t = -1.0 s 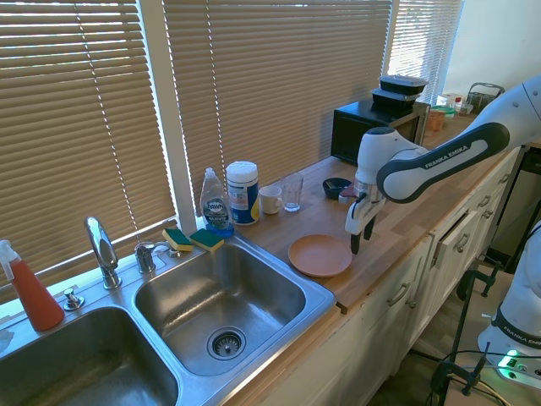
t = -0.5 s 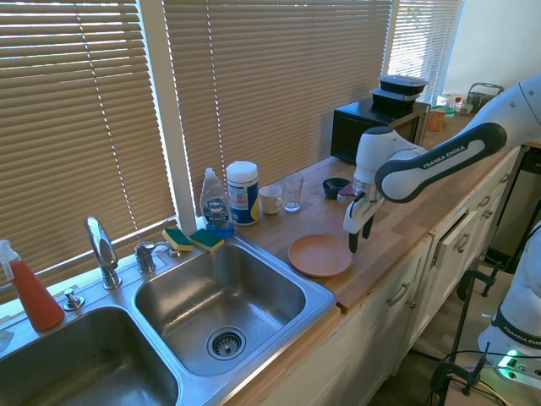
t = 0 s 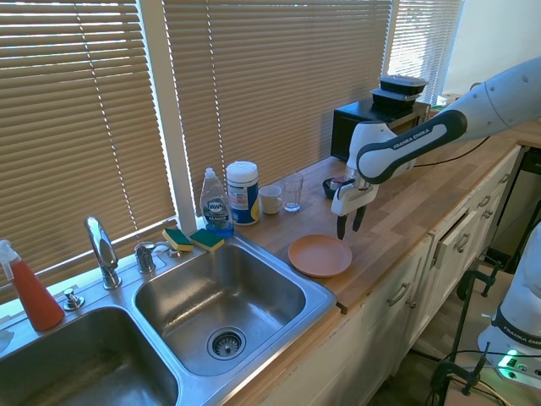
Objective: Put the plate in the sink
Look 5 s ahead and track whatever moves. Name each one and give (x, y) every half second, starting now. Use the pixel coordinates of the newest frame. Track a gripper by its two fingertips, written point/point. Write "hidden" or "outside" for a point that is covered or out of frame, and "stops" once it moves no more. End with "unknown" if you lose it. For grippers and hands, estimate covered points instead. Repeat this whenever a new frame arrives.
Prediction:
orange plate: (320, 255) (320, 255) (320, 255) (320, 256) (318, 256) (317, 256) (312, 251) (284, 261) (235, 291) (219, 321) (215, 338)
robot gripper: (341, 239)/(354, 231) (329, 244)/(342, 237) (325, 248)/(339, 240) (327, 249)/(337, 240) (329, 248)/(335, 241) (331, 244)/(334, 241) (328, 234)/(330, 232) (301, 238)/(303, 236) (254, 264)/(256, 261) (238, 292)/(240, 289) (226, 300)/(232, 296)

